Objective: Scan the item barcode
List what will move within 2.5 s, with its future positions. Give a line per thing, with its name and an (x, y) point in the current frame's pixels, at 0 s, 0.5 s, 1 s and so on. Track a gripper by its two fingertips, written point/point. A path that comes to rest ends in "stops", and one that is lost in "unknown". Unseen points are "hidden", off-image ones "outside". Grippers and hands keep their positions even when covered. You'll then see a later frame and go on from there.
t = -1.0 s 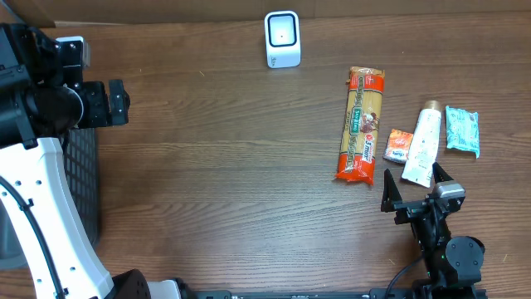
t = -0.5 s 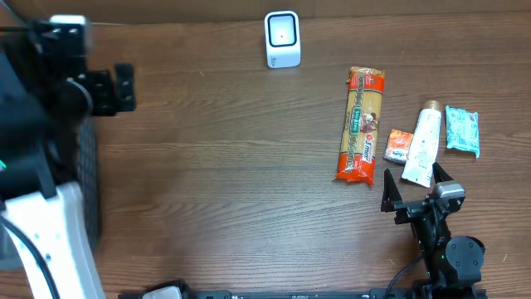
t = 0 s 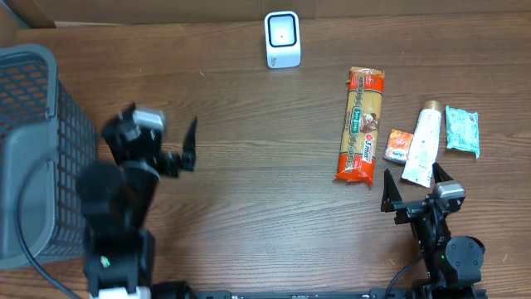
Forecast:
robot's left gripper: (139, 106)/(192, 120) (166, 159)/(212, 172) (165, 171)/(209, 181) stops

